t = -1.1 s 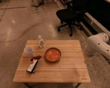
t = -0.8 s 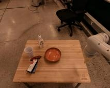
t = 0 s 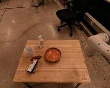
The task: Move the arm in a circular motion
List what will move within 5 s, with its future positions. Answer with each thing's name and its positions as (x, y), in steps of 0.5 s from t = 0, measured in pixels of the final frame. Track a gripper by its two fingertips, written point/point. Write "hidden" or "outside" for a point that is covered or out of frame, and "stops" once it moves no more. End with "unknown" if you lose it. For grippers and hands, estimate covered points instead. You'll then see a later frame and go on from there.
robot's right gripper: (84, 62)/(82, 52) (84, 62)/(82, 52) (84, 62)/(82, 52) (81, 59)/(79, 50) (70, 54)/(67, 46) (58, 53)/(55, 45) (50, 60)/(45, 52) (56, 69)/(48, 60) (72, 69)/(66, 59) (83, 64)/(79, 54) (81, 55)/(78, 47)

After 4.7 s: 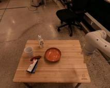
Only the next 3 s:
robot's right gripper: (83, 61)/(80, 51) (77, 53)/(75, 44) (64, 49)/(62, 42) (55, 55)/(50, 48) (54, 65)/(47, 57) (66, 72)/(58, 63) (82, 66)/(76, 57)

